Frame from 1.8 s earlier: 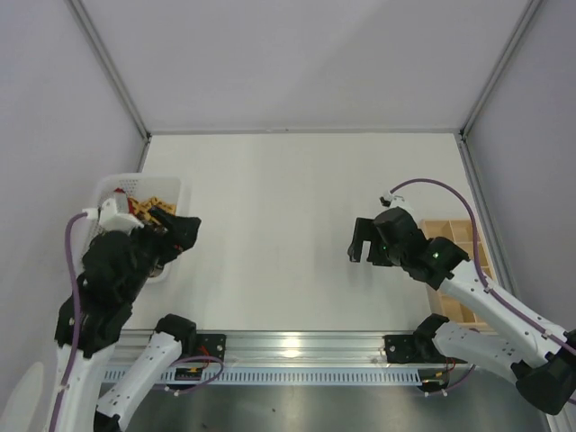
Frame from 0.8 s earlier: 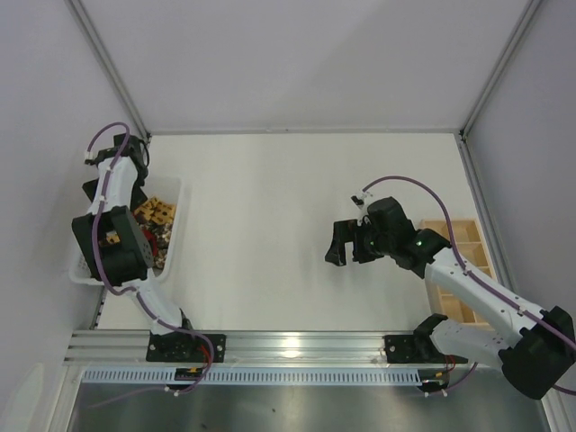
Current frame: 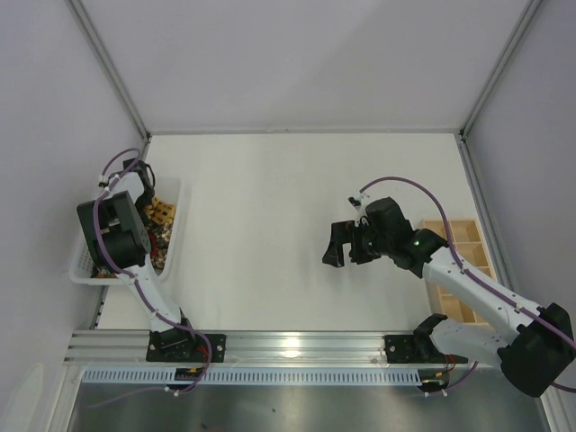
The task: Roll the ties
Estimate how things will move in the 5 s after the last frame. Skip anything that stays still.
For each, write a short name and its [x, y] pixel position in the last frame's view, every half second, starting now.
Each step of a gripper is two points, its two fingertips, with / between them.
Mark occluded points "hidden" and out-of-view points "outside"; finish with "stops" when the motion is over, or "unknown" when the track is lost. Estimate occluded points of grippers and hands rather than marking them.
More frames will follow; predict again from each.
yellow patterned tie: [147, 223] [147, 223] [147, 223] [147, 223] [147, 223] [147, 223] [147, 223] [146, 222] [153, 200] [173, 177] [189, 156]
red tie: [136, 229] [136, 229] [136, 229] [136, 229] [136, 229] [136, 229] [136, 229] [136, 227] [140, 228] [146, 227] [148, 226]
robot's left gripper: [113, 242]/[129, 236] [113, 241]/[127, 235] [109, 247]/[124, 240] [105, 238]/[122, 229] [108, 241]/[124, 232] [109, 241]/[120, 235] [113, 241]/[113, 241] [109, 217]/[109, 217] [126, 167]/[126, 167] [175, 127]/[175, 127] [150, 106]/[150, 106]
robot's right gripper: [324, 259]/[349, 254] [323, 260]/[348, 255] [323, 262]/[347, 257] [321, 263]/[345, 257] [321, 264]/[345, 259] [321, 266]/[344, 261] [320, 266]/[344, 261] [320, 267]/[344, 262] [323, 261]/[348, 257] [325, 247]/[350, 245] [331, 241]/[357, 240]

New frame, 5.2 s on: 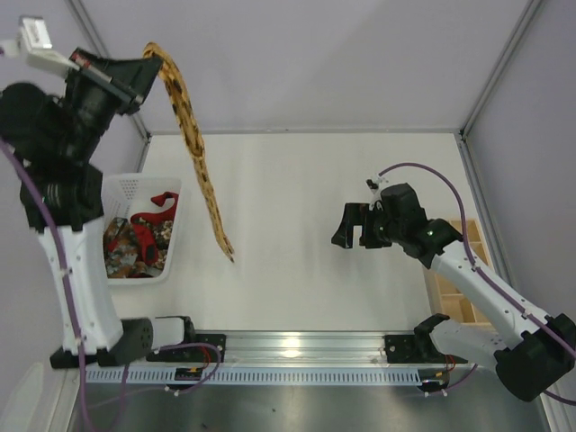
yellow patterned tie: [193, 146] [209, 129] [231, 199] [252, 223] [264, 231] [260, 234] [260, 237] [278, 245] [304, 236] [307, 232] [310, 233]
robot's left gripper: [160, 58]/[160, 58] [181, 61]/[181, 61] [240, 178]/[240, 178] [262, 220]/[262, 220] [288, 233]/[288, 233] [291, 238]/[291, 238] [292, 240]/[292, 240] [240, 203]/[263, 195] [298, 230]/[328, 251] [285, 213]/[318, 231] [279, 210]/[312, 226]
robot's right gripper: [333, 239]/[359, 239] [337, 237]/[364, 238] [338, 245]/[364, 247] [334, 252]/[359, 254] [299, 267]/[321, 257] [278, 271]/[304, 262] [282, 268]/[283, 267] [314, 236]/[314, 236] [323, 206]/[323, 206] [331, 191]/[331, 191] [339, 181]/[339, 181]

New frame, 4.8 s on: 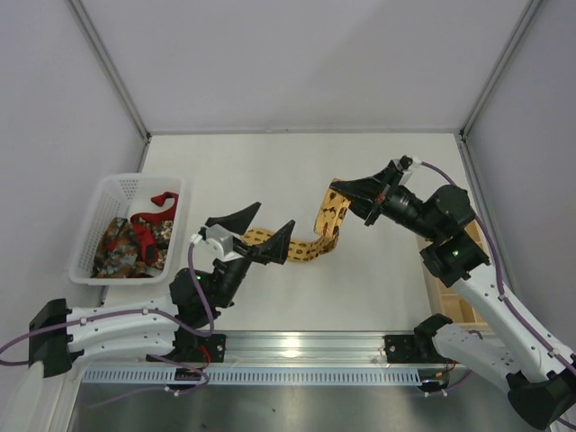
yellow patterned tie: [307, 234] [316, 230] [324, 226] [332, 217] [343, 231] [338, 256] [333, 274] [333, 285] [328, 287] stops
robot's left gripper: [262, 203]/[293, 220] [314, 218]/[348, 237] [343, 224]/[376, 242] [347, 218]/[354, 221] [369, 252]/[369, 252] [358, 255]/[358, 255] [356, 245]/[356, 245] [352, 273]/[352, 273] [343, 279]/[343, 279] [334, 275]/[334, 275] [333, 276]/[333, 276]
robot's right gripper: [331, 185]/[331, 185] [354, 173]/[354, 173] [355, 171]/[355, 171] [361, 168]/[361, 168] [383, 127]/[383, 127] [352, 112]/[352, 112] [362, 160]/[362, 161] [345, 154]/[363, 172] [363, 182]/[382, 190] [377, 218]/[401, 237] [380, 215]/[398, 235]

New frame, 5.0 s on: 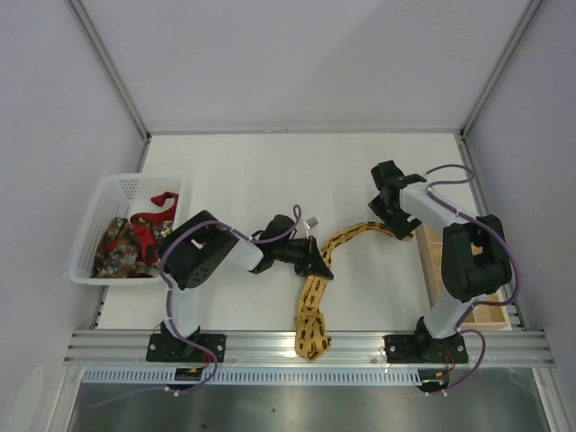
yellow patterned tie: [323, 287] [322, 288] [329, 283] [335, 276] [342, 266] [348, 255] [348, 255] [346, 249] [343, 243] [341, 238] [340, 235]
robot's left gripper: [333, 276]/[333, 276] [331, 280]/[331, 280] [330, 290]/[330, 290] [327, 293]/[331, 292] [310, 270]/[322, 272] [301, 284]/[315, 286] [311, 307]/[324, 308] [324, 319]/[324, 319] [320, 253]/[320, 253] [308, 264]/[308, 264] [286, 240]/[308, 237]
robot's right gripper: [380, 215]/[398, 235] [383, 216]/[395, 227] [387, 214]/[387, 214] [383, 202]/[383, 202] [390, 189]/[390, 189] [395, 182]/[395, 182] [392, 182]/[392, 182] [392, 181]/[392, 181] [391, 182]/[391, 182] [393, 183]/[393, 183] [400, 175]/[413, 175]

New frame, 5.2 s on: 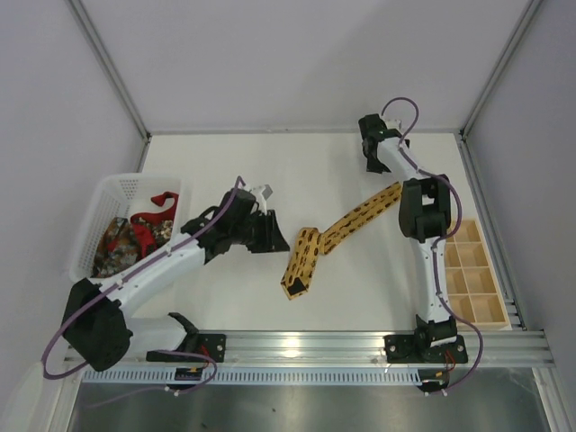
yellow patterned tie: [340, 235] [339, 235] [321, 245] [312, 249] [311, 250] [306, 253] [299, 255] [292, 257] [292, 257] [286, 260] [274, 267]
robot's left gripper: [283, 249]/[289, 249] [309, 263]/[309, 263] [280, 280]/[280, 280] [267, 268]/[270, 268] [318, 252]/[318, 252] [281, 264]/[281, 264] [266, 264]/[266, 264] [296, 218]/[296, 218] [283, 230]/[283, 230] [271, 255]/[271, 255] [283, 235]/[286, 234]
robot's right gripper: [383, 172]/[404, 173] [356, 201]/[361, 201] [347, 208]/[353, 209] [340, 214]/[346, 215] [352, 205]/[354, 205] [346, 233]/[348, 233] [369, 201]/[382, 204] [364, 223]/[372, 225] [367, 225]/[374, 226] [383, 227]/[389, 228] [390, 232]/[403, 237]

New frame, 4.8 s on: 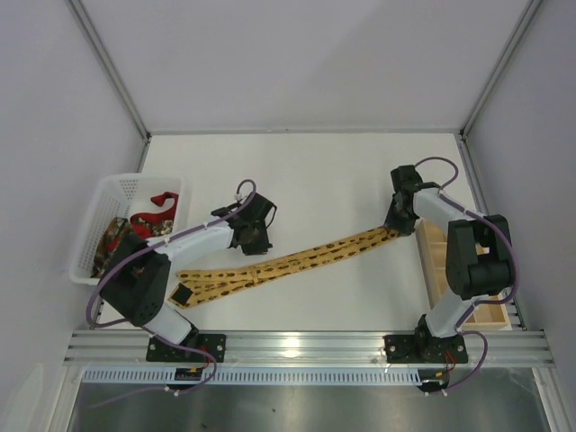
robot's left gripper: [265, 252]/[265, 252] [329, 210]/[338, 211] [342, 216]/[347, 217] [341, 223]/[344, 223] [341, 225]/[344, 225] [341, 226]/[345, 226] [341, 227]/[343, 227] [342, 229]/[343, 229] [339, 228]/[340, 228] [306, 204]/[313, 205] [236, 214]/[240, 213]
robot's right gripper: [390, 232]/[398, 234] [386, 233]/[403, 241] [388, 234]/[395, 237] [384, 229]/[390, 233] [380, 225]/[391, 231] [385, 228]/[385, 228] [383, 214]/[383, 214] [378, 213]/[379, 214] [375, 209]/[379, 210] [368, 203]/[382, 208] [326, 200]/[339, 203]

